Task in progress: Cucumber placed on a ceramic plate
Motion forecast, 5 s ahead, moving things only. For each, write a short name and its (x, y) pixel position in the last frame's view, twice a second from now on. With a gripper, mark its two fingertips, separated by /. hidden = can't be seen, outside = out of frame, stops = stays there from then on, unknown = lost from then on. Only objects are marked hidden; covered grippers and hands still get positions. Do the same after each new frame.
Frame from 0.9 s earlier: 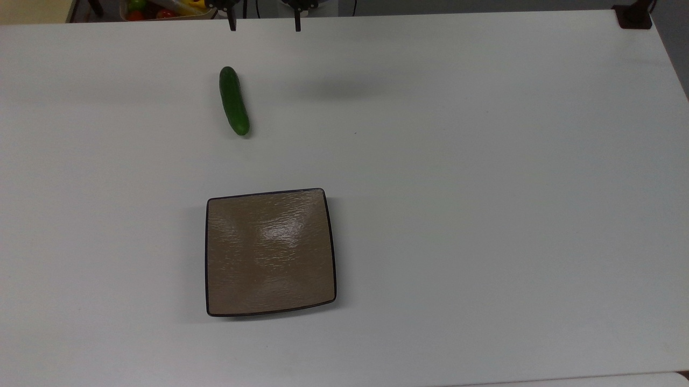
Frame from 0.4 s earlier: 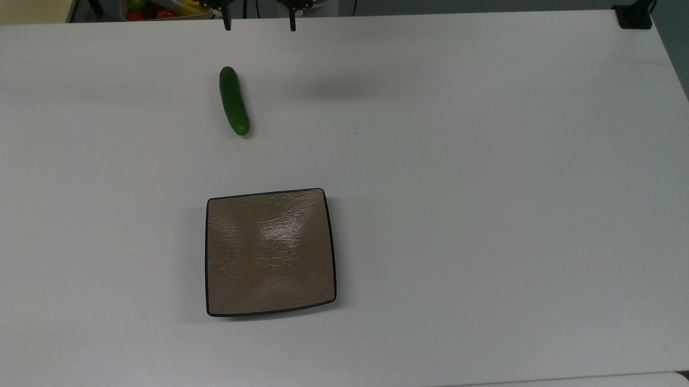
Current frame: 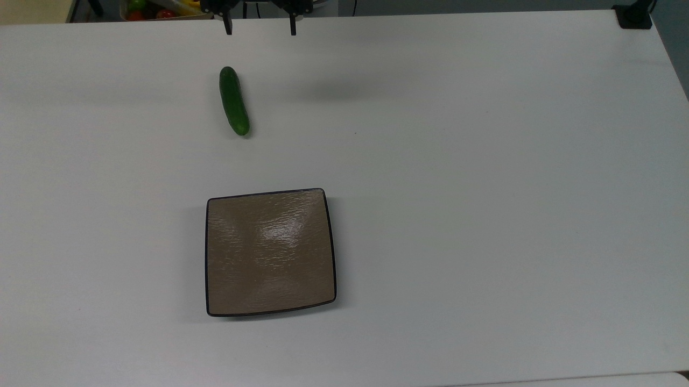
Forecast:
green cucumber: (234, 101) (234, 101) (234, 101) (234, 101) (234, 101) (234, 101) (234, 101) (234, 101) (235, 101) (232, 95) (229, 77)
gripper: (232, 31)/(290, 31) (239, 43)/(293, 42) (240, 48)/(290, 48) (232, 47)/(279, 47) (225, 67)/(271, 64) (222, 82)/(267, 79) (217, 98)/(260, 95) (215, 103)/(256, 101) (225, 105)/(245, 104) (222, 98)/(242, 97) (219, 72)/(241, 72)

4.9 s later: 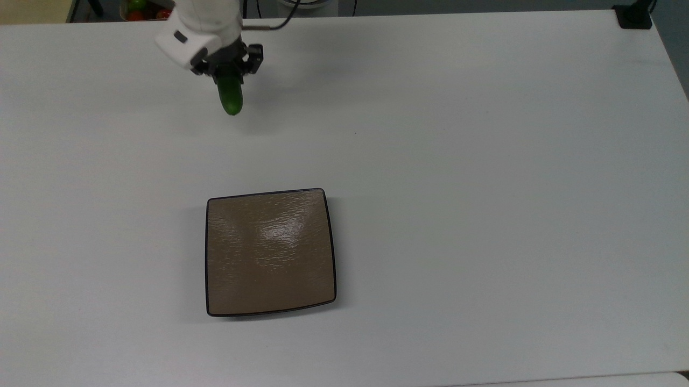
green cucumber: (227, 81) (241, 60) (243, 92) (239, 159) (252, 218) (260, 245) (264, 258) (267, 266) stops
gripper: (218, 78)/(240, 77) (232, 59)/(256, 57) (234, 93)/(260, 91) (226, 166)/(252, 165) (239, 227)/(264, 226) (249, 255)/(273, 253) (246, 258)/(286, 256) (239, 249)/(294, 246) (234, 169)/(293, 163) (239, 35)/(299, 33) outside

